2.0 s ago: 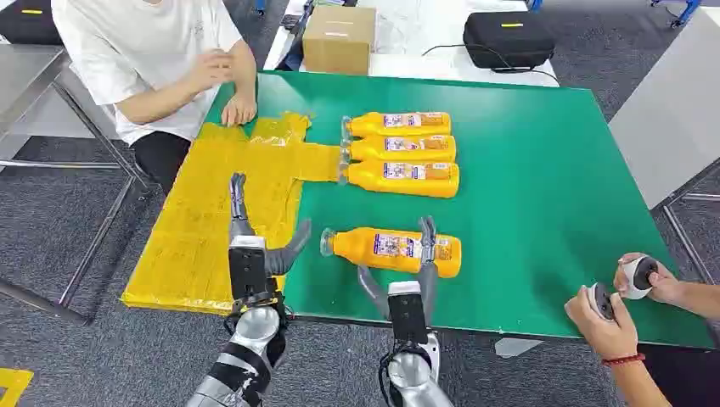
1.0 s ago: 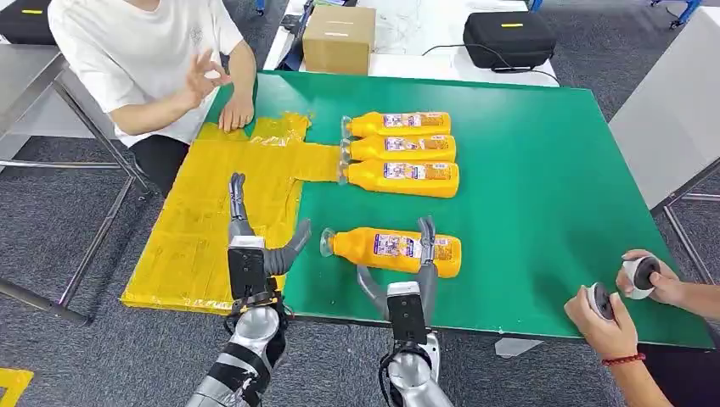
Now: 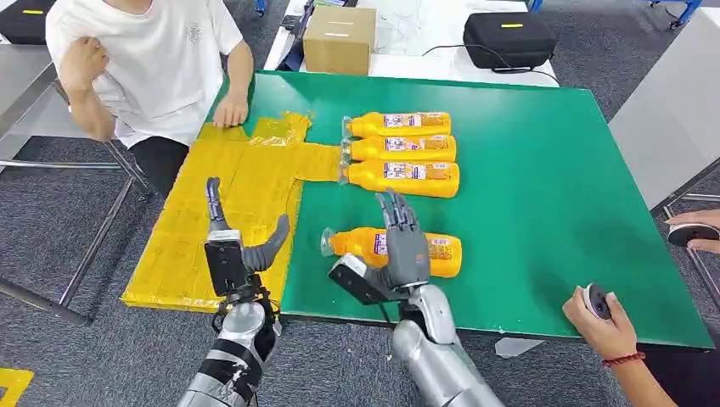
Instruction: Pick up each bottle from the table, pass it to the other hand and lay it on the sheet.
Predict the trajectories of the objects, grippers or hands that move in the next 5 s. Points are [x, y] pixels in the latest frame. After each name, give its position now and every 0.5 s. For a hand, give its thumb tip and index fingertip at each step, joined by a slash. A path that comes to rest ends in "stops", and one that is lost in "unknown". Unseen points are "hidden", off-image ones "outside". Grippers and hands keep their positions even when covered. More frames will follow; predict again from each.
orange juice bottle: [396, 250] [396, 250] [396, 250] [396, 250] [396, 250] [396, 247] [399, 241] [405, 237] [394, 220] [394, 234] [353, 247]
left robot hand: [285, 217]/[214, 179] [270, 211]/[199, 179] [262, 212]/[191, 182] [255, 213]/[183, 184] [253, 214]/[182, 186] [256, 214]/[185, 186] [259, 212]/[188, 184] [261, 210]/[192, 183] [269, 210]/[202, 182] [330, 275]/[296, 230] [333, 281]/[298, 231]
right robot hand: [360, 261]/[379, 195] [375, 244]/[385, 181] [383, 256]/[396, 195] [391, 268]/[407, 208] [398, 274]/[416, 216] [401, 270]/[416, 218] [401, 262]/[414, 219] [409, 256]/[424, 224] [402, 245]/[416, 215] [393, 281]/[414, 234] [369, 292]/[377, 239]
left hand of person in white shirt: [101, 52]/[97, 42] [89, 47]/[81, 37] [97, 52]/[89, 43] [105, 57]/[98, 48] [142, 109]/[141, 112] [177, 161]/[180, 173] [178, 163]/[180, 174] [179, 164]/[181, 175] [174, 164]/[177, 175] [174, 160]/[177, 172] [150, 166]/[163, 180]
right hand of person in white shirt: [215, 120]/[219, 127] [151, 139]/[156, 147] [160, 142]/[166, 150] [169, 145]/[176, 152] [173, 147]/[181, 156] [173, 149]/[181, 159] [172, 151]/[182, 162] [173, 154]/[183, 165] [169, 155]/[178, 168] [168, 150]/[177, 161] [162, 147]/[171, 162]
left operator hand with red bracelet: [610, 293]/[578, 288] [609, 292]/[577, 286] [608, 292]/[577, 286] [608, 291]/[576, 286] [607, 291]/[575, 285] [606, 291]/[575, 284] [607, 291]/[576, 284] [609, 291]/[577, 283] [698, 362]/[668, 337] outside outside
right operator hand: [690, 244]/[667, 221] [716, 247]/[706, 230] outside outside outside [700, 247]/[689, 229] [704, 248]/[695, 229] [714, 245]/[696, 229] outside outside outside

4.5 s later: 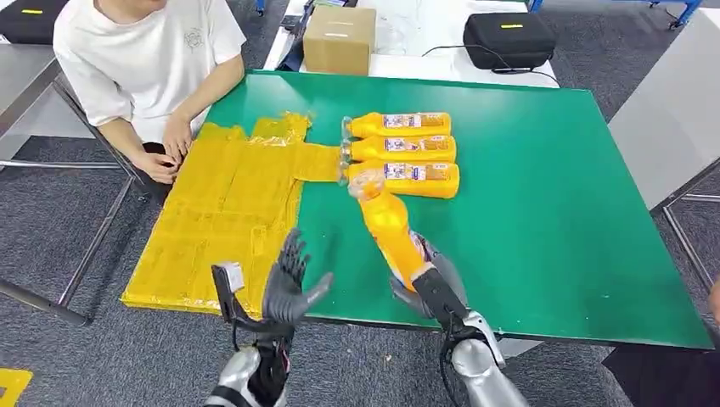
orange juice bottle: [394, 234] [353, 247] [311, 260] [284, 266] [271, 268] [249, 255] [218, 229] [212, 207] [228, 212] [241, 220] [250, 229]
left robot hand: [330, 275]/[296, 230] [333, 281]/[298, 231] [336, 286]/[300, 231] [313, 282]/[290, 234] [286, 276]/[276, 235] [276, 264]/[263, 232] [257, 243]/[239, 213] [234, 234]/[210, 177] [253, 234]/[240, 186] [267, 238]/[261, 197] [276, 245]/[270, 207]
right robot hand: [393, 281]/[414, 234] [369, 292]/[377, 239] [345, 304]/[341, 245] [328, 311]/[320, 246] [321, 316]/[316, 246] [340, 314]/[342, 244] [372, 307]/[382, 240] [382, 307]/[395, 239] [381, 310]/[389, 244] stops
left hand of person in white shirt: [174, 160]/[177, 172] [150, 166]/[163, 180] [127, 173]/[149, 188] [116, 135]/[142, 147] [171, 83]/[199, 94] [260, 67]/[288, 82] [263, 78]/[287, 89] [259, 88]/[279, 99] [260, 94]/[277, 103] [271, 94]/[288, 105] [309, 105]/[330, 118]
right hand of person in white shirt: [168, 150]/[177, 161] [162, 147]/[171, 162] [157, 145]/[165, 164] [159, 148]/[167, 165] [169, 148]/[176, 160] [178, 142]/[184, 150] stops
left operator hand with red bracelet: outside outside outside outside outside outside outside [599, 304]/[567, 289] [575, 306]/[544, 297] [565, 307]/[533, 303] [580, 307]/[544, 307]

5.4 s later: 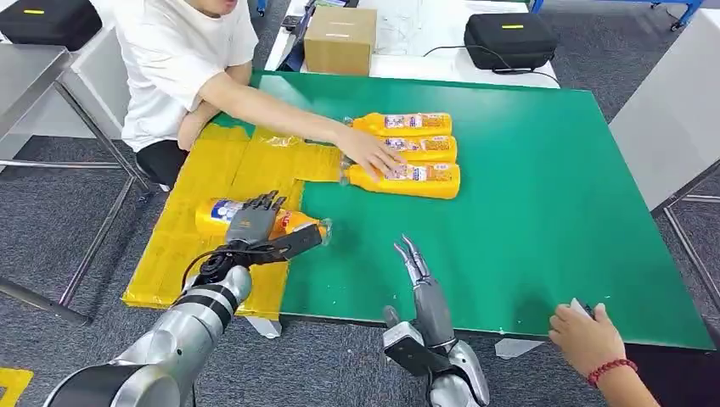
orange juice bottle: [259, 223] [259, 223] [270, 228] [252, 211] [234, 147] [240, 142] stops
orange juice bottle: [402, 178] [409, 252] [409, 269] [409, 269] [409, 269] [409, 269] [409, 269] [407, 262] [405, 254] [403, 247] [402, 233]
left robot hand: [287, 236]/[283, 197] [295, 234]/[287, 197] [322, 230]/[311, 169] [331, 211]/[302, 137] [302, 193]/[240, 124] [272, 202]/[197, 145] [276, 205]/[200, 144] [281, 216]/[211, 155] [286, 226]/[222, 166] [291, 237]/[233, 178] [303, 263]/[249, 192]
right robot hand: [389, 308]/[395, 244] [389, 308]/[395, 244] [393, 304]/[401, 239] [391, 308]/[402, 243] [398, 299]/[423, 234] [439, 292]/[456, 234] [436, 290]/[452, 236] [435, 284]/[446, 238] [434, 279]/[440, 239] [433, 273]/[434, 241] [418, 272]/[434, 235]
left hand of person in white shirt: [377, 178]/[402, 171] [374, 247]/[396, 252] [390, 202]/[409, 203] [275, 192]/[281, 204] [212, 130]/[214, 146] [218, 118]/[222, 139] [162, 160]/[164, 170] [165, 164]/[167, 174] [168, 168]/[170, 178] stops
right hand of person in white shirt: [179, 143]/[184, 151] [179, 143]/[184, 151] [178, 143]/[183, 151] [177, 142]/[183, 151] [174, 135]/[180, 147] [175, 144]/[181, 155] [168, 159]/[175, 168] [168, 162]/[175, 171] stops
left operator hand with red bracelet: [600, 305]/[561, 306] [661, 299]/[613, 288] [713, 320]/[689, 305] outside outside outside outside outside outside outside outside
right operator hand: outside outside outside outside [713, 243]/[695, 234] [703, 271]/[672, 253] [692, 288]/[665, 270] [689, 266]/[661, 257] [687, 244]/[657, 244] [684, 223]/[654, 230] outside

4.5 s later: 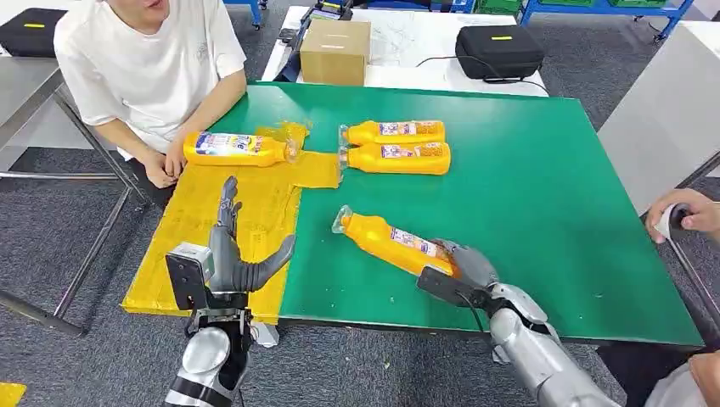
orange juice bottle: [403, 247] [402, 233] [401, 218] [390, 209] [338, 222] [286, 234] [253, 242] [251, 242] [248, 246] [253, 223] [259, 207]
left robot hand: [291, 237]/[233, 178] [303, 263]/[249, 192] [315, 288]/[266, 206] [323, 306]/[278, 215] [319, 296]/[274, 207] [315, 286]/[269, 198] [310, 279]/[269, 194] [304, 276]/[275, 194] [291, 281]/[265, 218] [285, 253]/[237, 206] [279, 232]/[231, 187]
right robot hand: [433, 273]/[434, 241] [418, 272]/[434, 235] [403, 272]/[434, 229] [384, 274]/[425, 226] [349, 290]/[378, 229] [315, 305]/[332, 233] [294, 314]/[303, 235] [291, 312]/[301, 234] [303, 314]/[316, 237] [367, 310]/[397, 236] [437, 310]/[475, 234]
left hand of person in white shirt: [171, 172]/[173, 182] [170, 170]/[173, 181] [169, 169]/[172, 179] [169, 167]/[172, 178] [168, 167]/[172, 177] [168, 166]/[171, 177] [168, 165]/[171, 177] [168, 165]/[171, 177] [167, 164]/[172, 175] [167, 164]/[171, 175] [175, 139]/[180, 147]
left operator hand with red bracelet: outside outside outside [689, 358]/[651, 361] [697, 361]/[668, 368] [704, 364]/[685, 375] [709, 355]/[693, 371] [709, 330]/[686, 351] [700, 307]/[666, 330] [677, 333]/[636, 342] [618, 329]/[578, 333]
right operator hand: [684, 223]/[654, 230] outside outside outside outside outside outside outside outside outside [697, 251]/[664, 238]

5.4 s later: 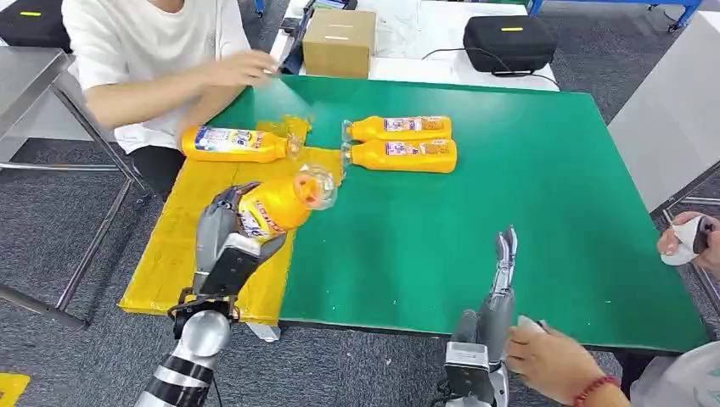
orange juice bottle: [268, 210] [273, 241] [276, 241] [279, 238] [279, 237] [271, 231] [250, 210] [232, 179] [230, 175] stops
orange juice bottle: [402, 152] [402, 155] [419, 180] [424, 242] [417, 268] [412, 279] [412, 280] [412, 275] [410, 260] [409, 248] [399, 250]
left robot hand: [281, 236]/[254, 183] [283, 258]/[276, 217] [287, 254]/[286, 214] [305, 264]/[304, 205] [318, 257]/[309, 188] [298, 234]/[255, 160] [239, 204]/[137, 134] [218, 208]/[102, 158] [230, 203]/[121, 148] [242, 199]/[140, 141] [243, 213]/[156, 156]
right robot hand: [468, 313]/[502, 234] [428, 297]/[477, 225] [400, 290]/[462, 223] [426, 278]/[464, 214] [442, 286]/[470, 211] [435, 296]/[463, 220] [415, 299]/[447, 239] [439, 298]/[456, 247] [442, 281]/[454, 235] [444, 267]/[452, 224] [440, 272]/[441, 232]
left hand of person in white shirt: [268, 81]/[278, 67] [363, 147]/[386, 141] [396, 187]/[418, 180] [390, 240]/[414, 242] [384, 242]/[410, 246] [330, 224]/[347, 231] [224, 195]/[224, 207] [207, 155]/[212, 169] [215, 140]/[218, 156] [221, 128]/[226, 146] [218, 127]/[219, 146]
left operator hand with red bracelet: [546, 324]/[514, 329] [534, 323]/[502, 329] [573, 317]/[535, 322] [667, 308]/[614, 295] outside outside outside outside outside outside outside
right operator hand: [695, 259]/[663, 245] [701, 262]/[667, 250] [700, 260]/[666, 246] [707, 259]/[673, 244] [700, 249]/[669, 230] [688, 245]/[658, 225] [673, 253]/[642, 234] [656, 252]/[628, 232] [655, 255]/[630, 236] [661, 255]/[638, 237] [691, 216]/[659, 220]

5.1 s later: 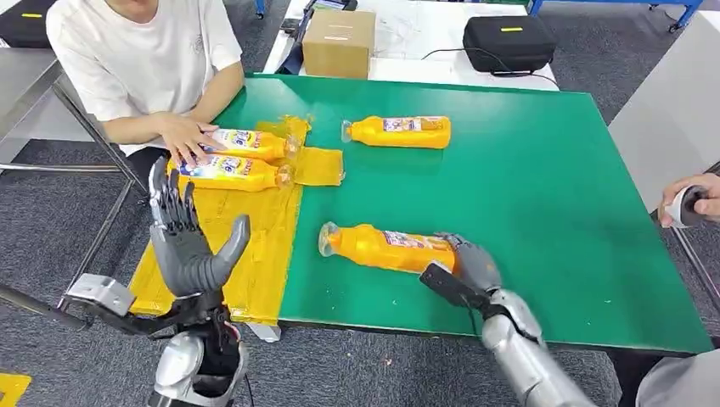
orange juice bottle: [396, 251] [439, 221] [344, 246] [313, 254] [322, 247] [345, 237] [371, 219] [304, 248] [282, 255] [261, 261] [244, 265]
left robot hand: [243, 217]/[160, 160] [215, 262]/[126, 208] [272, 279]/[206, 216] [294, 278]/[240, 211] [295, 270]/[236, 209] [300, 290]/[245, 220] [312, 308]/[267, 227] [314, 305]/[263, 228] [307, 298]/[256, 219] [301, 290]/[248, 209] [286, 281]/[242, 207]
right robot hand: [439, 273]/[439, 234] [442, 266]/[472, 223] [365, 288]/[381, 235] [317, 297]/[344, 250] [306, 296]/[344, 254] [325, 284]/[366, 247] [360, 260]/[396, 230] [333, 277]/[336, 224] [317, 284]/[317, 227] [300, 292]/[299, 230] [291, 292]/[289, 228]
left operator hand with red bracelet: outside outside [718, 354]/[710, 377] [718, 354]/[711, 377] [717, 340]/[711, 360] [713, 320]/[682, 341] [713, 371]/[689, 386] outside outside outside outside
right operator hand: [696, 207]/[663, 216] [717, 275]/[706, 290] outside outside outside outside outside outside outside outside outside

